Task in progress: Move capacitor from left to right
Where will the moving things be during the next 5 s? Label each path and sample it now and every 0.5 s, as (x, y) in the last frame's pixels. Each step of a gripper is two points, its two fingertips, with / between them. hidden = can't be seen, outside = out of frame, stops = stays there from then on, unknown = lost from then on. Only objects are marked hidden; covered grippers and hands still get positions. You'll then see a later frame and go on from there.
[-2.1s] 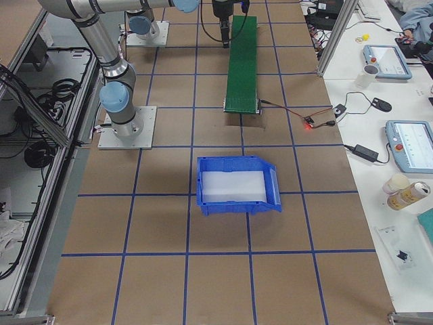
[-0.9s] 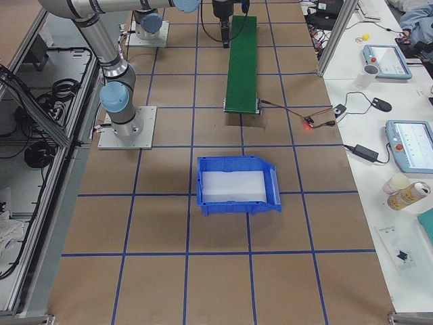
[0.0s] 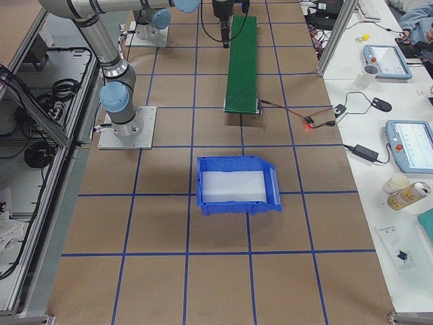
robot's left gripper: outside outside outside outside outside/(216, 1) outside/(216, 3) (216, 1)/(215, 3) outside outside (247, 2)/(246, 5) (250, 14)/(250, 16)
robot's right gripper: (226, 35)/(226, 48) (226, 35)/(226, 48) (226, 34)/(226, 48) (226, 35)/(227, 48) (226, 34)/(226, 48) (226, 34)/(226, 48) (226, 34)/(226, 48) (226, 34)/(227, 48) (229, 41)/(229, 55) (233, 51)/(234, 64) (233, 55)/(234, 68)

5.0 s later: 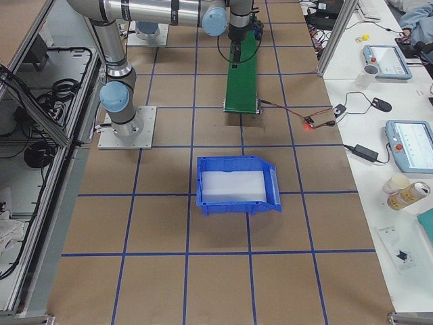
small dark cylindrical capacitor: hidden hidden hidden hidden hidden hidden (246, 34) (246, 38) (246, 43) hidden hidden
robot's left gripper: (250, 14)/(250, 17) (246, 17)/(246, 19) (243, 17)/(244, 20) (243, 10)/(245, 16) outside/(243, 5) outside/(240, 3) stops
robot's right gripper: (233, 55)/(234, 68) (233, 57)/(234, 70) (233, 58)/(234, 71) (234, 58)/(234, 71) (239, 64)/(240, 77) (244, 77)/(244, 92) (243, 81)/(244, 97) stops

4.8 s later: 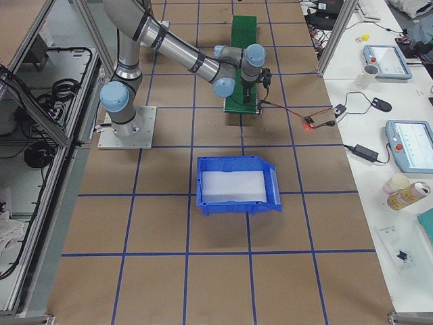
small dark cylindrical capacitor: hidden hidden hidden hidden hidden hidden hidden (247, 89) (254, 92) (254, 122) (250, 159)
robot's right gripper: (244, 85)/(245, 101) (244, 84)/(244, 99) (243, 83)/(244, 99) (241, 81)/(243, 96) (242, 77)/(242, 91) (241, 73)/(242, 87) (241, 79)/(242, 91) (241, 85)/(242, 91) (248, 87)/(249, 92) (251, 115)/(253, 120) (242, 163)/(246, 170)

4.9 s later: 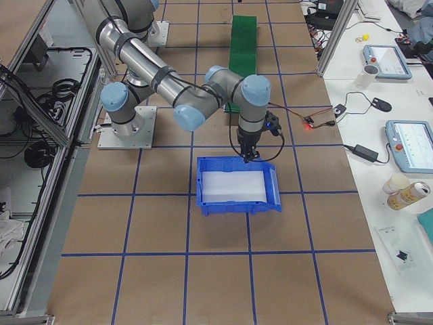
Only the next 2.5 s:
small dark cylindrical capacitor: (251, 157) (247, 169) (242, 181) (238, 193) stops
robot's right gripper: (244, 154)/(247, 161) (238, 185)/(241, 191) (236, 181)/(241, 192) (231, 130)/(238, 149) (236, 70)/(241, 85) (228, 40)/(230, 53)

